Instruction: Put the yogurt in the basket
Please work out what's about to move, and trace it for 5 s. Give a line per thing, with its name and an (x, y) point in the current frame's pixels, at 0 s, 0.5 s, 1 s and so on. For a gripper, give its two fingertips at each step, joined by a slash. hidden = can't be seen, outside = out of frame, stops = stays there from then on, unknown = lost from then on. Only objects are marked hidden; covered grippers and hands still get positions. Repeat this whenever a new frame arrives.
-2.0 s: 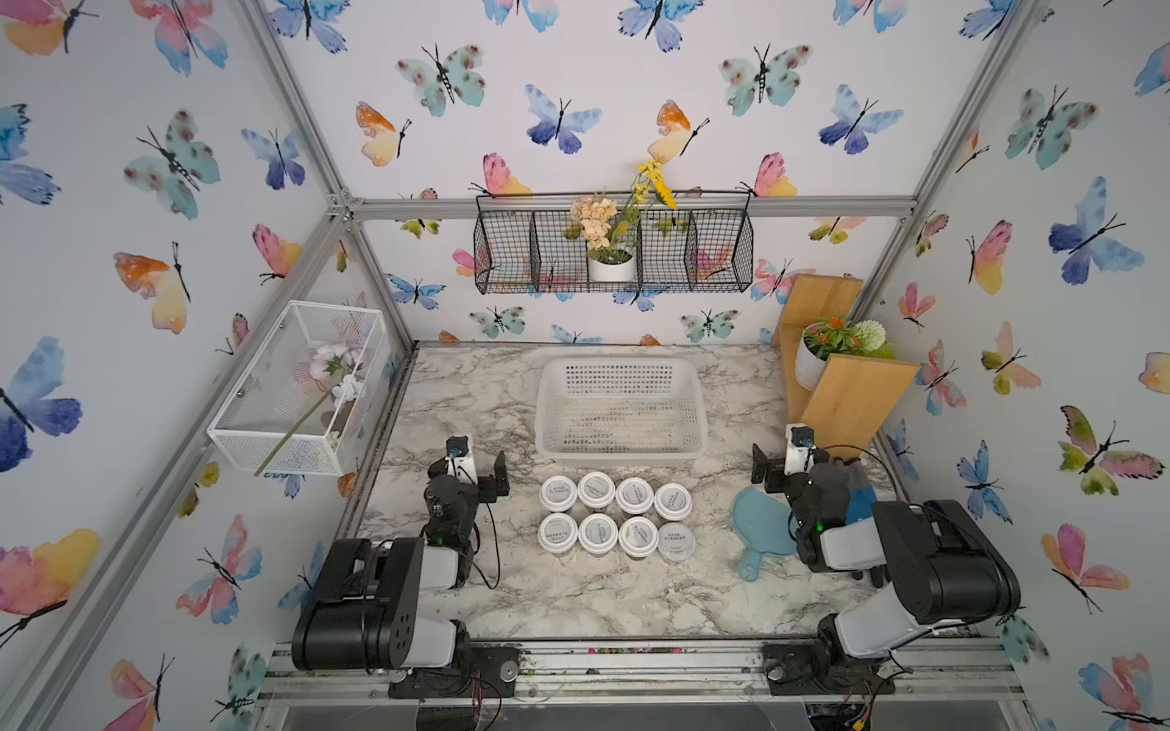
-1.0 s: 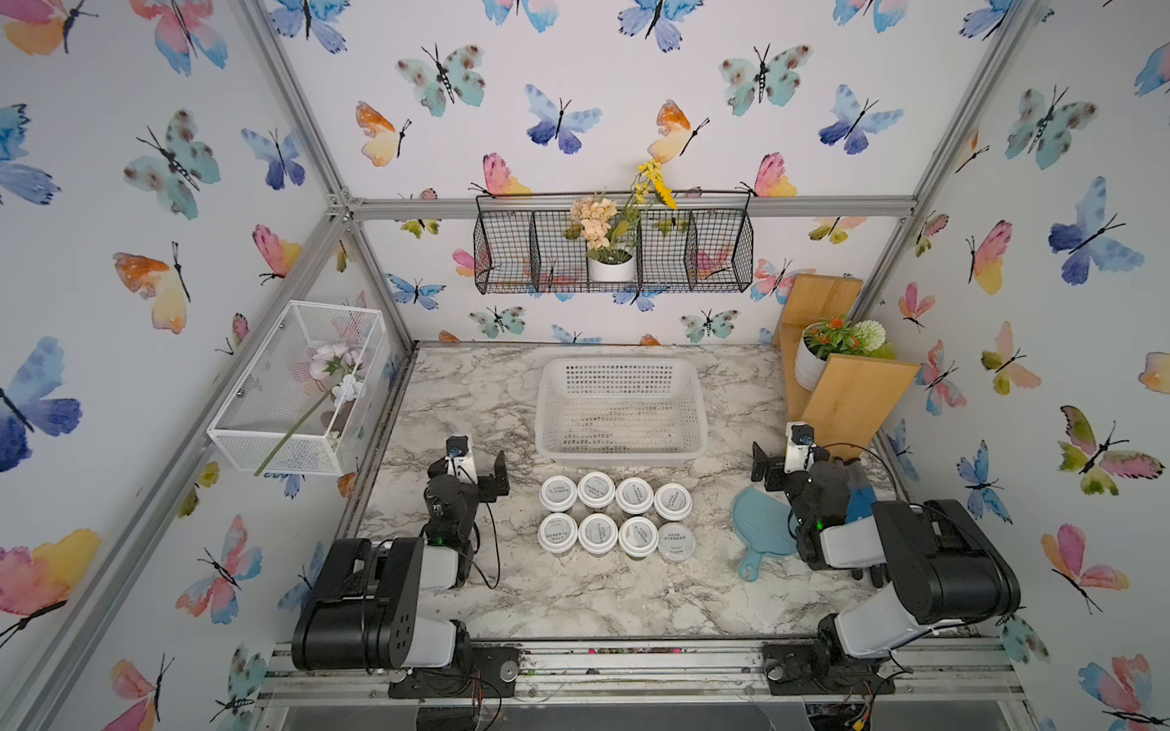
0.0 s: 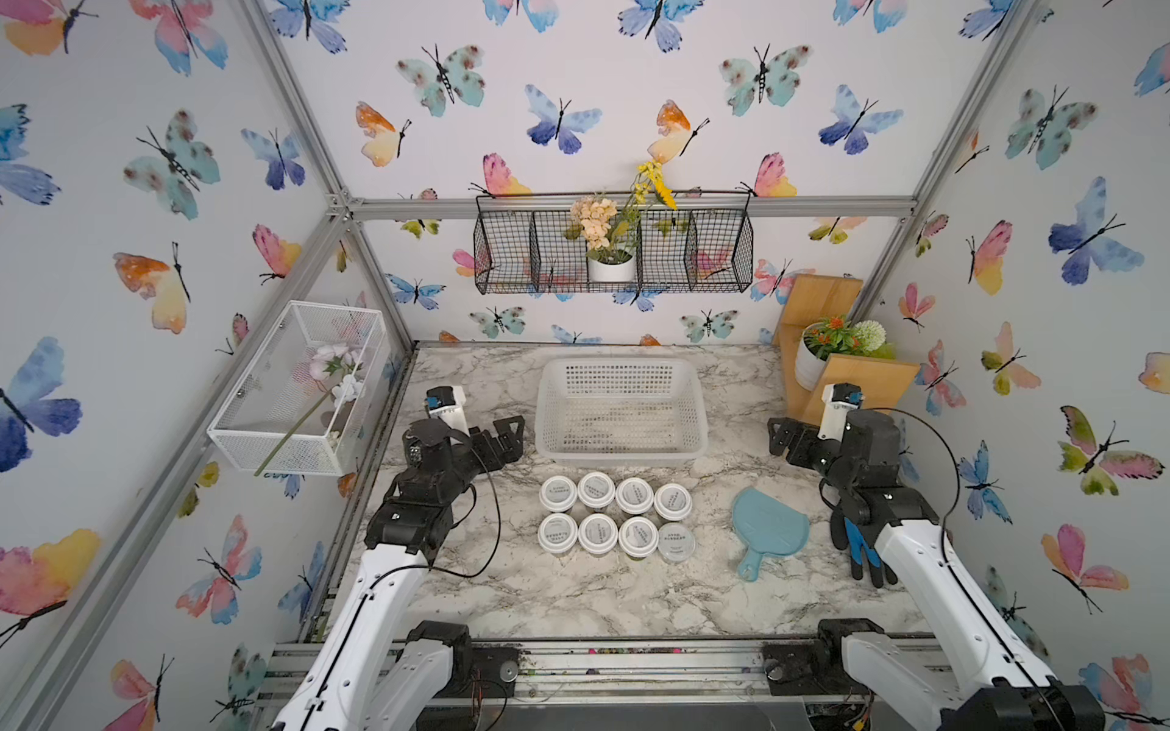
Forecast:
left gripper: (495, 422)/(523, 417) (542, 477)/(571, 477) (544, 487)/(575, 486) (542, 489)/(579, 489) (540, 493)/(580, 491) (539, 496)/(581, 496) (541, 497)/(580, 497) (541, 497)/(577, 497) (540, 497)/(575, 500) (537, 497)/(572, 501) (534, 487)/(572, 491)
right gripper: (770, 420)/(799, 420) (758, 448)/(780, 441) (751, 456)/(775, 448) (750, 458)/(773, 449) stops

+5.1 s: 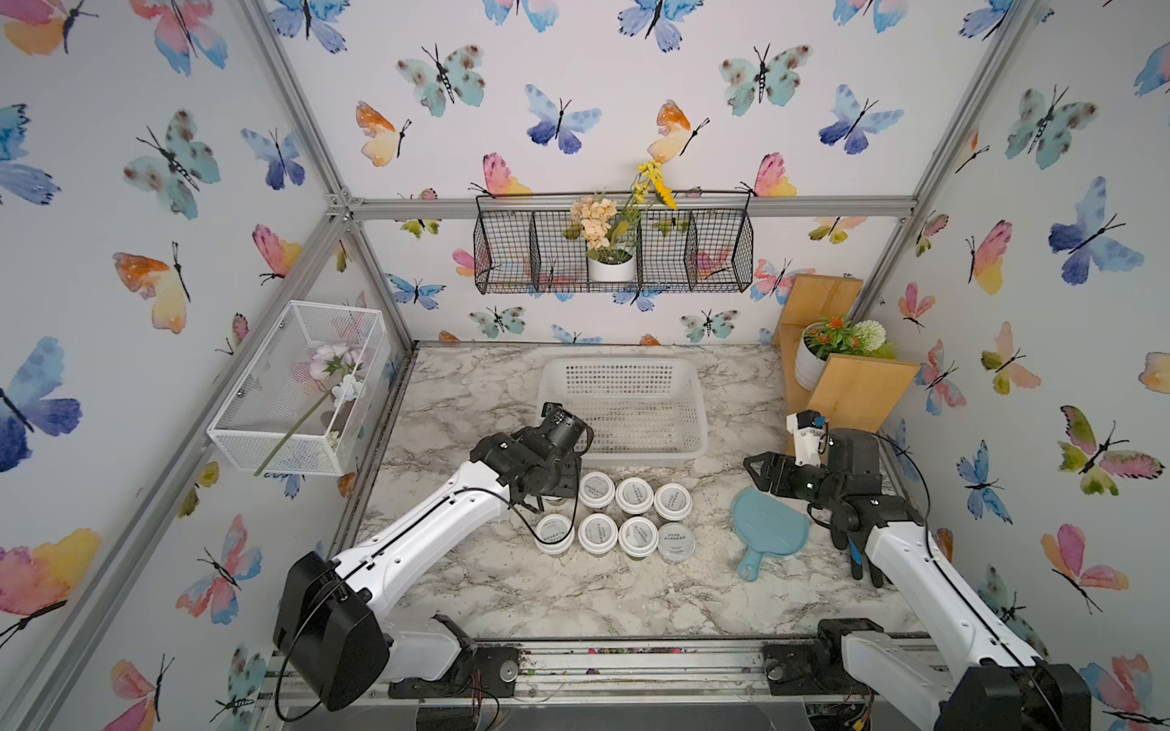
white yogurt cup: (550, 484) hidden hidden (572, 378) (569, 384) (573, 391) (572, 396) stops
left gripper: (534, 484)/(572, 488) (543, 451)/(581, 457) (549, 415)/(586, 419) (556, 378)/(590, 382) (554, 384)/(587, 387) (559, 389)/(591, 393) (558, 395)/(590, 398) (557, 399)/(593, 403) (556, 396)/(601, 401) (559, 398)/(603, 402) (569, 445)/(616, 452)

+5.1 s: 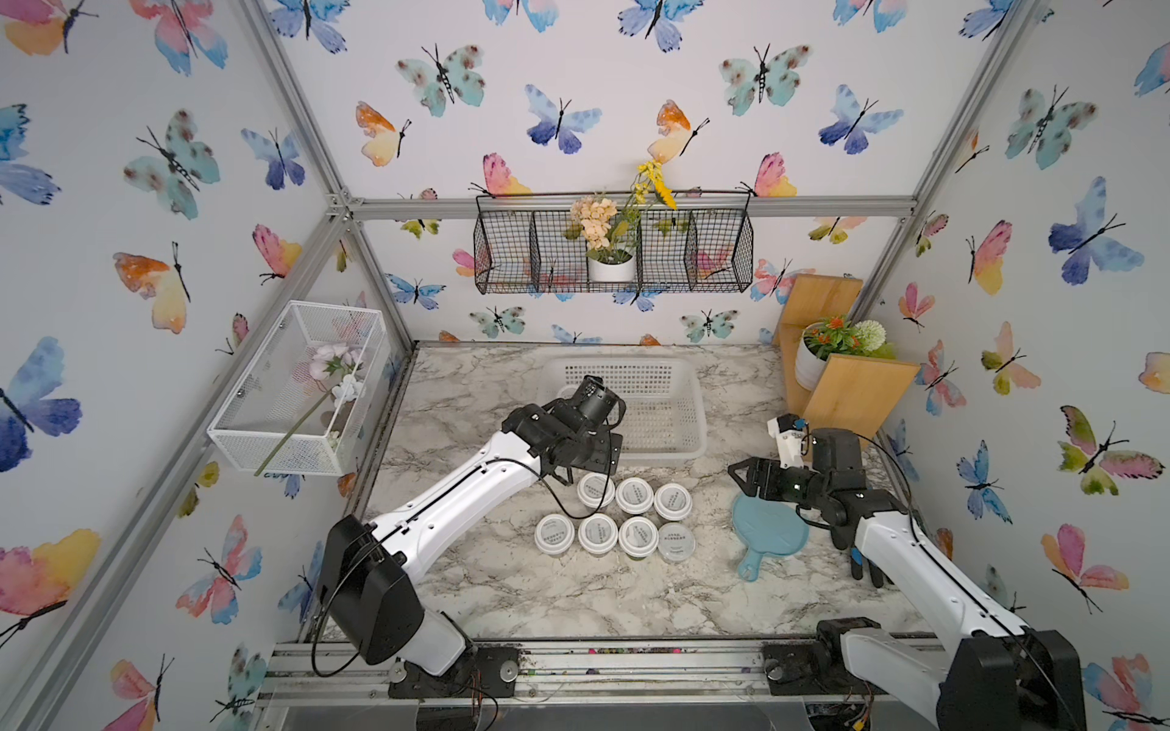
left gripper: (570, 451)/(618, 459) (564, 479)/(608, 483) (571, 485)/(613, 489) (577, 489)/(619, 494) (579, 491)/(618, 497) (580, 492)/(616, 497) (580, 492)/(616, 497) (580, 492)/(616, 497) (577, 492)/(614, 497) (581, 483)/(618, 489) (594, 463)/(632, 470)

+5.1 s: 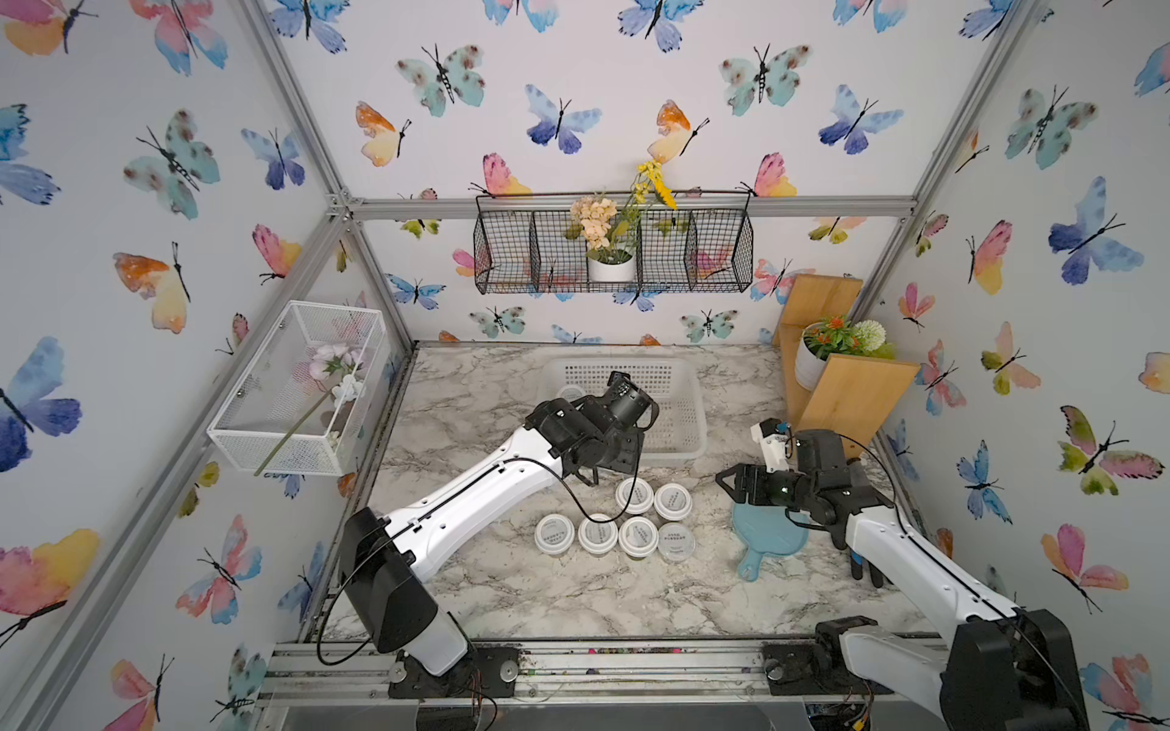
left gripper: (596, 459)/(634, 466) (609, 418)/(647, 424) (602, 385)/(638, 390) (596, 380)/(631, 386) (593, 382)/(627, 387) (589, 385)/(622, 391) (589, 390)/(622, 395) (590, 393)/(623, 398) (589, 393)/(627, 398) (587, 393)/(631, 398) (596, 397)/(640, 404)
right gripper: (715, 477)/(740, 464) (712, 480)/(737, 467) (709, 484)/(733, 469) (703, 489)/(726, 473) (700, 492)/(722, 475) (700, 493)/(722, 476) (699, 493)/(721, 477) (698, 493)/(720, 477) (698, 494)/(720, 478) (698, 495)/(720, 479) (698, 479)/(720, 464)

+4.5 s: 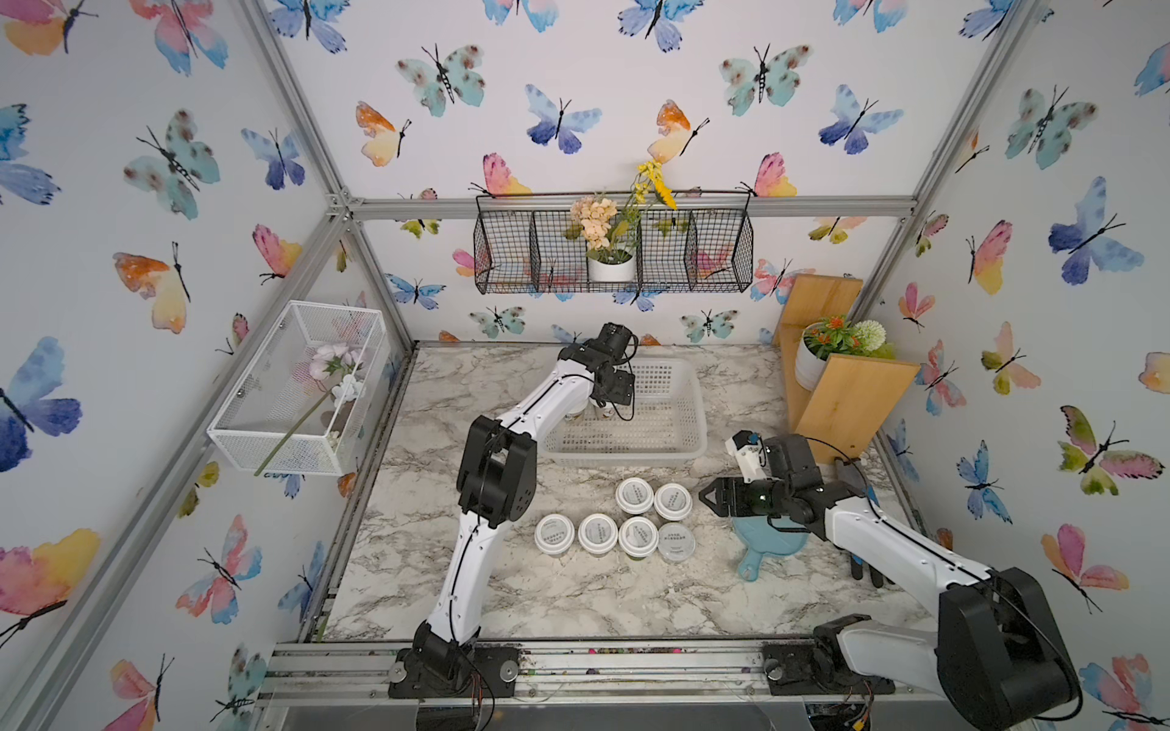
left gripper: (587, 393)/(631, 398) (596, 397)/(640, 404) (560, 435)/(600, 435) (532, 468)/(568, 467) (517, 486)/(550, 486) stops
right gripper: (698, 495)/(720, 479) (698, 479)/(720, 464) (694, 468)/(716, 450) (655, 481)/(675, 459) (621, 499)/(640, 473) (619, 503)/(640, 476) (618, 503)/(643, 478) stops

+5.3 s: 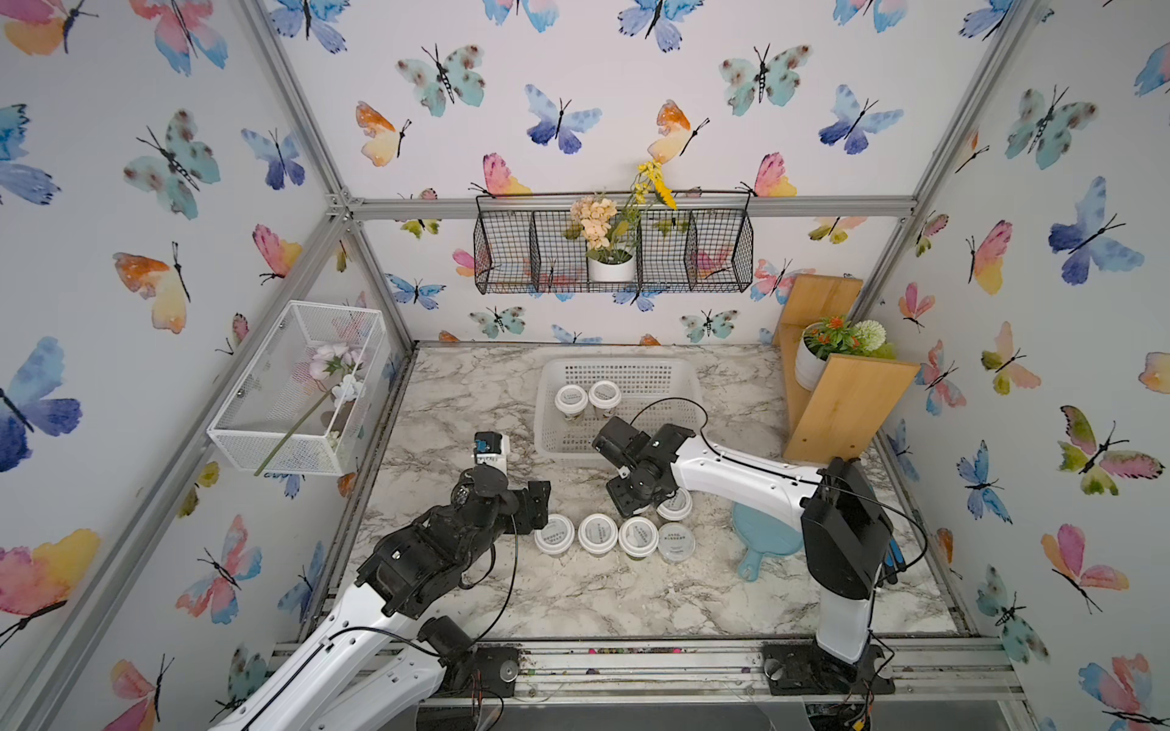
white yogurt cup: (634, 495) (642, 490) hidden hidden (670, 396) (652, 386) (647, 389) (642, 394) stops
right gripper: (618, 506)/(645, 484) (625, 499)/(654, 479) (629, 480)/(658, 458) (634, 438)/(665, 418) (653, 403)/(684, 387) (638, 393)/(667, 377) (632, 396)/(661, 380) (629, 401)/(657, 385) (623, 406)/(656, 386) (632, 409)/(659, 386) (662, 436)/(679, 409)

